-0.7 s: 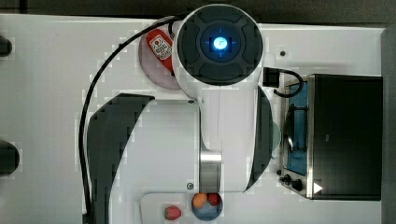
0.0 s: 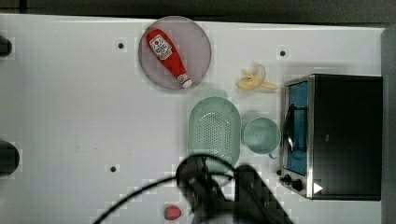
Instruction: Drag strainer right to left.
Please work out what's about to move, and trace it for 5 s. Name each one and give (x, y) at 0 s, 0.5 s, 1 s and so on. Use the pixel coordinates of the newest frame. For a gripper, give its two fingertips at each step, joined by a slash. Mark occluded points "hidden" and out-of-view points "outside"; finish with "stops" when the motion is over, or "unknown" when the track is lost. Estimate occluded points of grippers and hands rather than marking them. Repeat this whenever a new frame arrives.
green oval strainer: (214, 134) (214, 134) (214, 134) (211, 133) (205, 134) (190, 136) (172, 138) (152, 137) (133, 132) (118, 126) (104, 126)
gripper: (232, 215)/(201, 170) (224, 149)/(205, 120) (211, 148)/(201, 122) (201, 142)/(196, 117) (185, 146)/(183, 121) (170, 147)/(168, 122) (146, 146)/(145, 120) (132, 145)/(132, 120) (112, 139)/(113, 114) (95, 130)/(96, 105) (82, 132)/(85, 107)

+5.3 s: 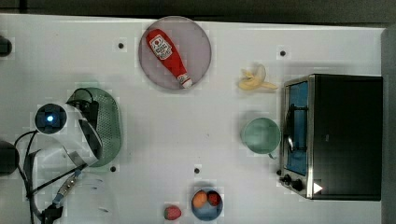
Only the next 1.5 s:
gripper: (80, 136)/(83, 111) (70, 139)/(73, 114) (73, 159)/(69, 131) (86, 135)/(63, 98)

